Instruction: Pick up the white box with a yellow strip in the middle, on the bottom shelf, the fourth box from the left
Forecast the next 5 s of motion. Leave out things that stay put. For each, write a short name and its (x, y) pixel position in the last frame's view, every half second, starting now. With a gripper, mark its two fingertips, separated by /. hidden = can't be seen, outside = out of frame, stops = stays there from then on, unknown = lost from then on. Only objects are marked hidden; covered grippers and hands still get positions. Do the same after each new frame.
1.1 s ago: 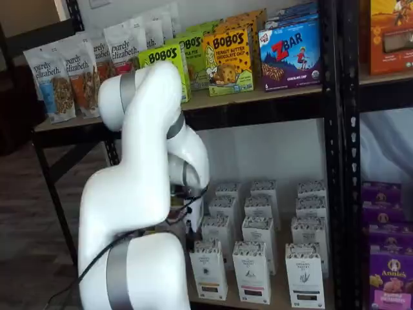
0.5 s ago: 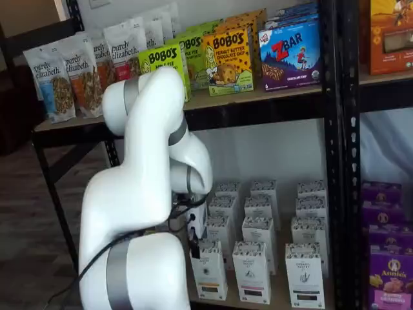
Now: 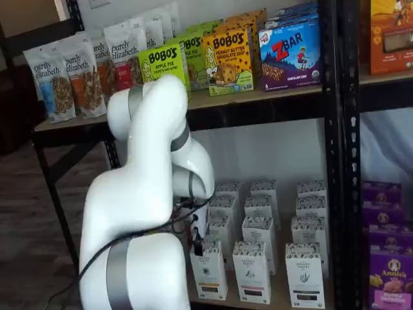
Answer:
gripper: (200, 248)/(205, 229) (205, 249)/(211, 230) (209, 250)/(214, 232) (209, 255)/(214, 236) (209, 258)/(214, 239) (210, 258)/(214, 242) (210, 258)/(214, 243) (210, 258)/(214, 243) (210, 257)/(213, 246) (209, 258)/(212, 247) (207, 262)/(210, 251)

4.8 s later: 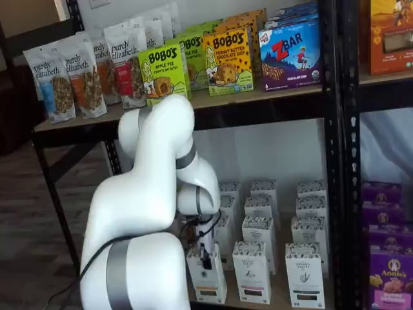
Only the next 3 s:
white box with yellow strip: (206, 274) (206, 279) (203, 284) (201, 286) (195, 279) (188, 268) (185, 262)
gripper: (208, 260)/(211, 249) (207, 265)/(210, 254) (204, 271)/(208, 259) (201, 272)/(205, 259) (196, 267)/(200, 255) (186, 255)/(191, 242) (174, 240)/(179, 228)

